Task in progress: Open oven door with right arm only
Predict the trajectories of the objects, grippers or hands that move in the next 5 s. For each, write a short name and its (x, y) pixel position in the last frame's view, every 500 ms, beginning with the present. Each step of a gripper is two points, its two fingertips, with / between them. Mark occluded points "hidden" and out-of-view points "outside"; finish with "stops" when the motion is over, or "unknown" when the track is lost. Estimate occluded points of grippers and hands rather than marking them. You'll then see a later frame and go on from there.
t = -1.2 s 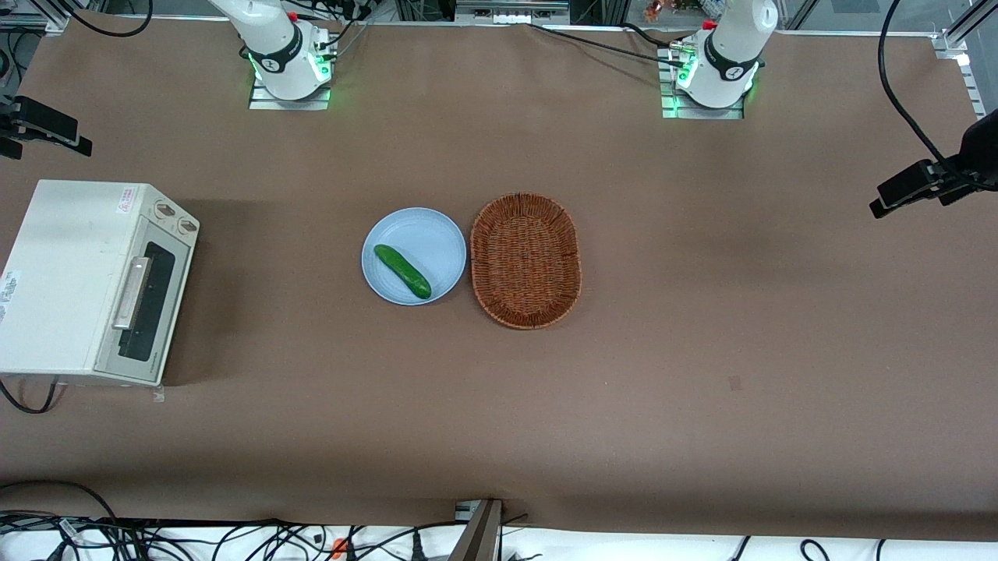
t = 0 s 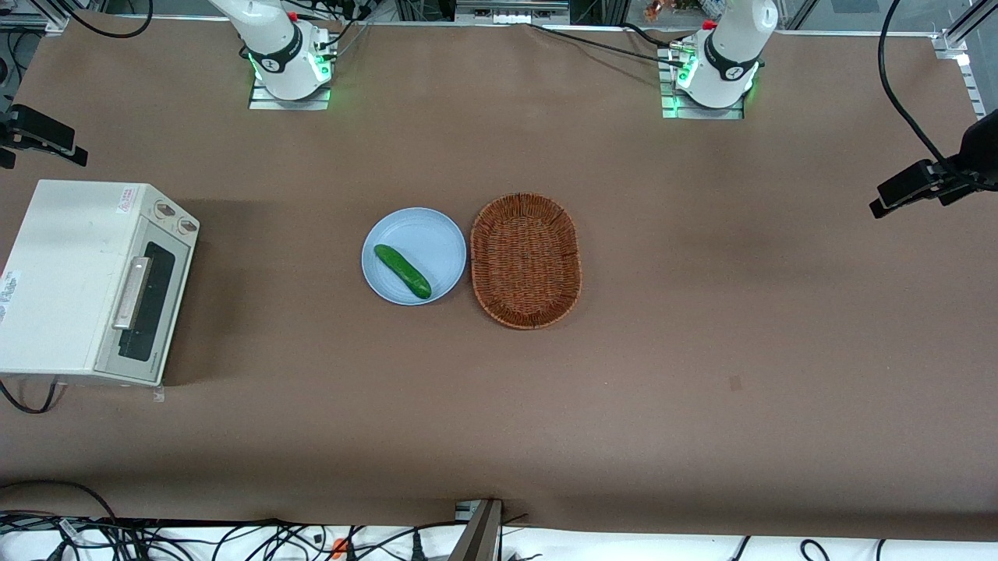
gripper: (17, 163)/(83, 161) (18, 163)/(84, 161) (29, 166)/(94, 163) (96, 199)/(152, 193) (147, 234)/(189, 232) (154, 257)/(155, 257) (134, 275)/(135, 275) (129, 283)/(129, 283) (132, 286)/(132, 286) (138, 287)/(139, 287) (160, 291)/(161, 291)

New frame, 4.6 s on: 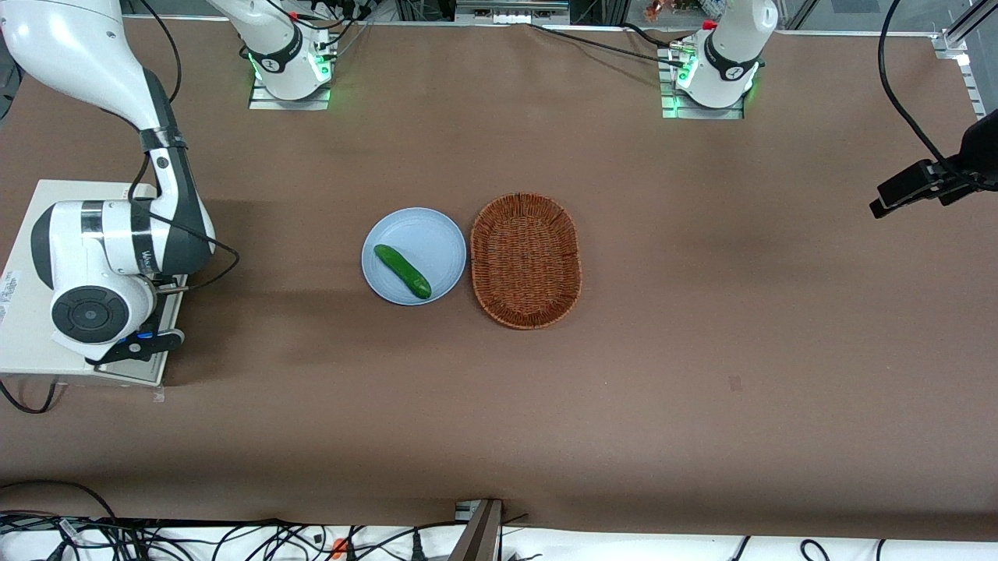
oven door with glass window: (145, 302) (156, 302) (172, 303) (192, 307) (205, 312) stops
gripper: (141, 288)/(141, 287) (163, 291)/(164, 291) (196, 298)/(197, 298) (239, 313)/(240, 313) (252, 319)/(252, 319) (255, 319)/(255, 319) (255, 319)/(255, 319) (273, 318)/(273, 318) (244, 313)/(257, 314) (189, 292)/(241, 294) (124, 232)/(187, 233)

